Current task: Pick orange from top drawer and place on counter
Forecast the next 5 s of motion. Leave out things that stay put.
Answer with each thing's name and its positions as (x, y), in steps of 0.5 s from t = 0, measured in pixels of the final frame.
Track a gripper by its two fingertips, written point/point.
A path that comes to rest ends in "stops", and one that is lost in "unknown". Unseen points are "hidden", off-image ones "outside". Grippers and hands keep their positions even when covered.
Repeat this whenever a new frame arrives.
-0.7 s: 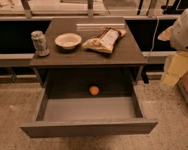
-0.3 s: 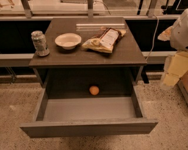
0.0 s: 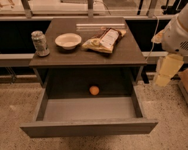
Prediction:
robot gripper: (157, 88)/(152, 40) (138, 101)/(138, 56) (125, 105)/(130, 62) (118, 102)/(127, 59) (113, 102)/(124, 63) (105, 106)/(118, 72) (99, 105)/(115, 76) (96, 101)/(112, 75) (93, 100)/(107, 76) (89, 100)/(102, 77) (87, 95)/(96, 80)

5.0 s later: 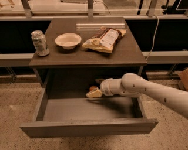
orange: (94, 90) (96, 89) (101, 83) (109, 74) (116, 63) (121, 53) (124, 46) (124, 48) (124, 50) (123, 51) (122, 52)
robot gripper: (87, 95)/(96, 80) (90, 93)/(95, 82) (96, 86)/(100, 77) (103, 78)/(106, 67) (110, 68)/(113, 56) (115, 57)/(118, 46) (118, 49)/(122, 40) (118, 51)/(123, 43) (118, 53)/(122, 45) (117, 55)/(123, 46) (116, 59)/(126, 45)

